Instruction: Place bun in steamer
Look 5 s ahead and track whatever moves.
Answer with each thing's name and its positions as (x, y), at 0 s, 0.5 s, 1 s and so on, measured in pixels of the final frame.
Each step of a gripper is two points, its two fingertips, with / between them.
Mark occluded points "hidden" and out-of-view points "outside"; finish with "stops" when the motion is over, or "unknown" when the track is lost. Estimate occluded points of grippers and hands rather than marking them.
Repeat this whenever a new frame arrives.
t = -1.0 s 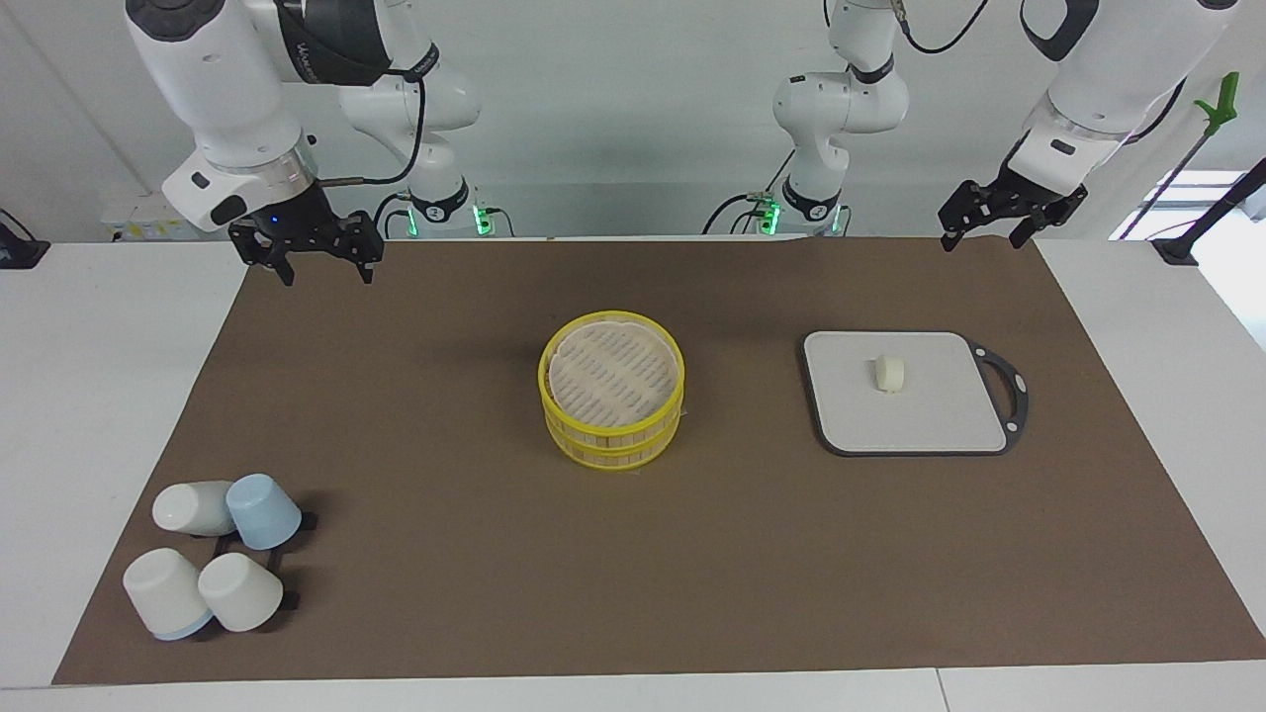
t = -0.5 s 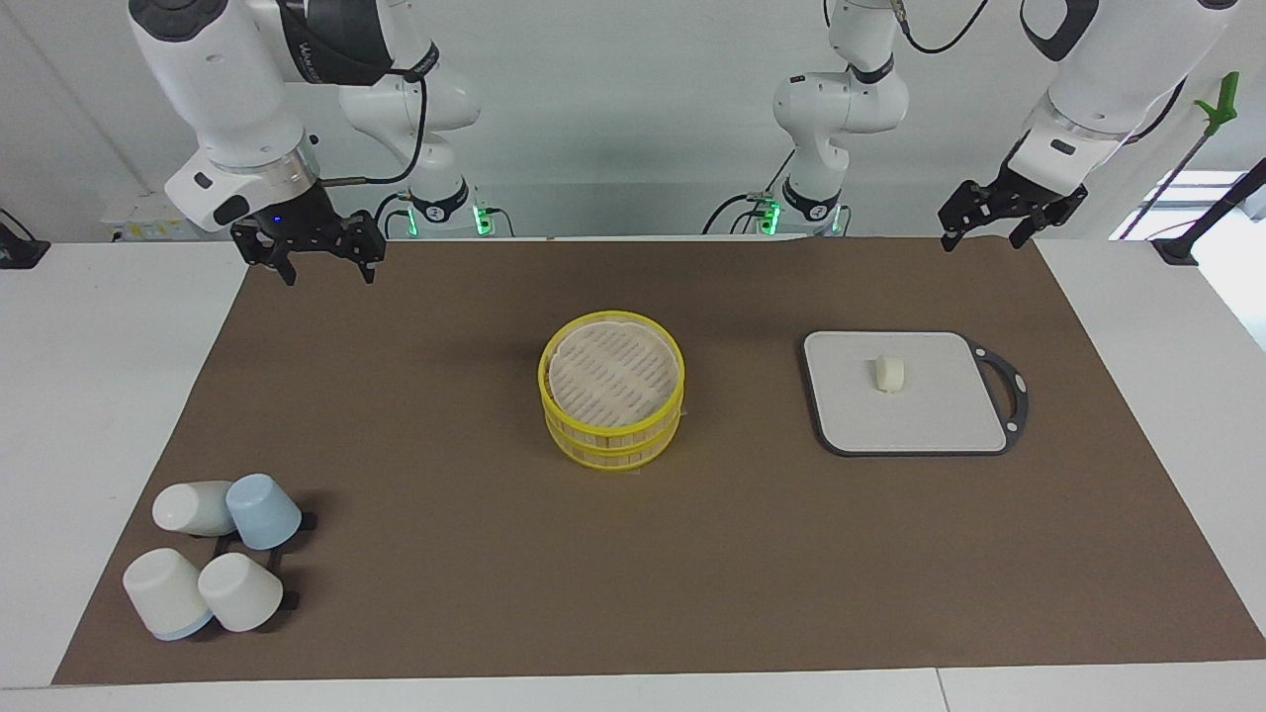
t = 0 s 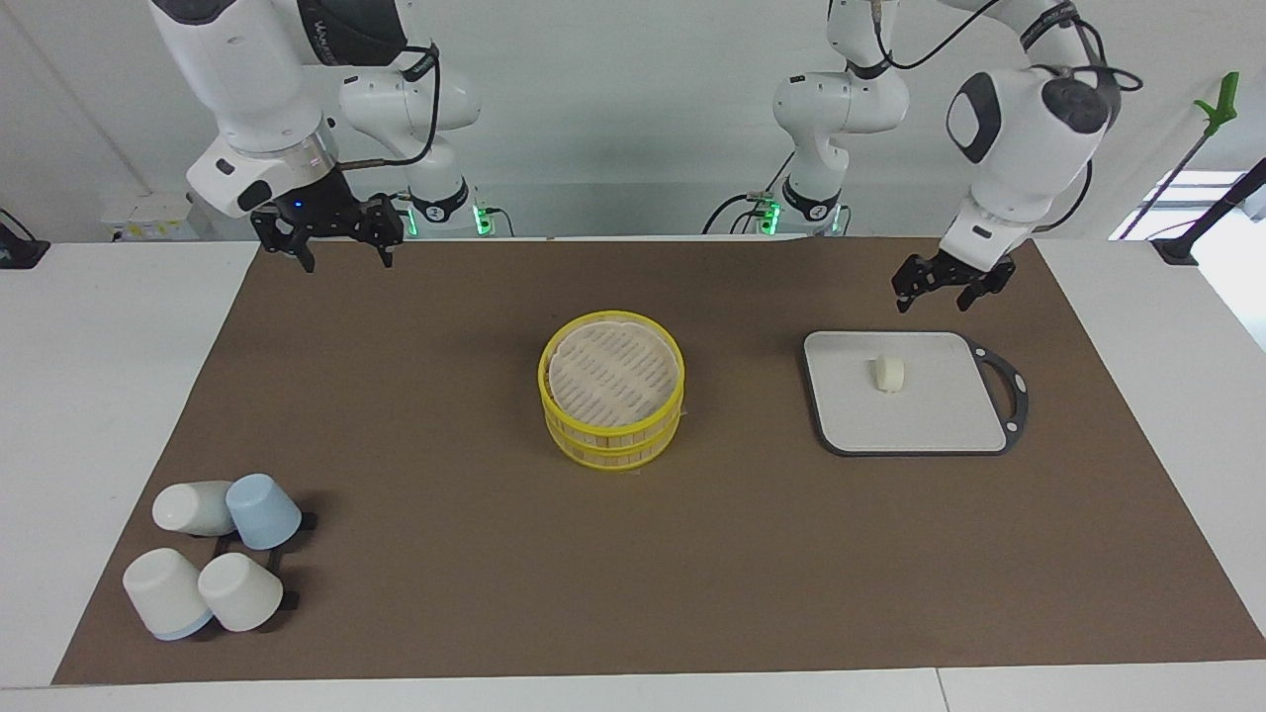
small white bun: (890, 374) (890, 374) (886, 374) (895, 372) (923, 327) (877, 313) (833, 319) (654, 362) (629, 386) (626, 387) hidden
yellow-rimmed woven steamer lid: (611, 374) (611, 374) (611, 374) (611, 374) (610, 374) (590, 373) (387, 408) (358, 409) (355, 410) (414, 420) (587, 378)
robot's left gripper: (902, 312)/(957, 310) (864, 367)/(914, 367) (866, 374)/(894, 376) (875, 372)/(899, 373) (909, 322)/(936, 320) (853, 315)/(880, 310) (818, 319)/(844, 313) (636, 369)/(660, 363) (613, 394)/(636, 386) (649, 386)/(697, 365) (889, 315)/(948, 301)
robot's right gripper: (319, 268)/(391, 263) (564, 305)/(628, 293) (661, 378)/(718, 370) (661, 378)/(715, 371) (661, 375)/(691, 371) (661, 366)/(666, 365) (462, 378)/(468, 376) (438, 379)/(443, 377) (431, 378)/(437, 376) (444, 381)/(449, 379) (667, 354)/(673, 352)

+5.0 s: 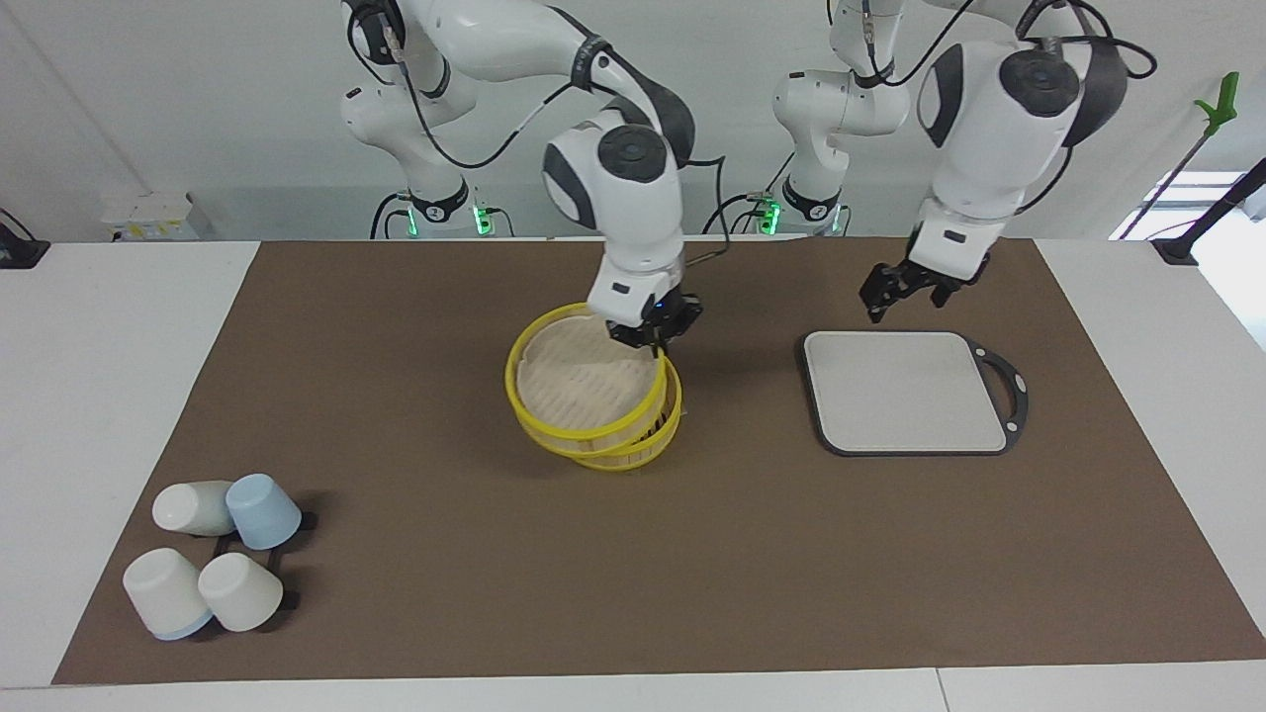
yellow-rimmed woven steamer lid: (586, 378) (602, 380) stops
robot's left gripper: (877, 319)/(934, 304) (937, 285)/(999, 277) (937, 282)/(997, 276) (946, 273)/(1007, 268) (949, 274)/(1010, 269) (950, 273)/(1013, 268) stops
robot's right gripper: (653, 357)/(658, 355) (671, 368)/(677, 367) (674, 369)/(679, 367) (675, 370)/(680, 369) (682, 365)/(687, 364) (677, 365)/(682, 364) (649, 371)/(682, 364) (620, 370)/(679, 360) (422, 305)/(491, 300) (343, 276)/(414, 271) (337, 284)/(409, 279)

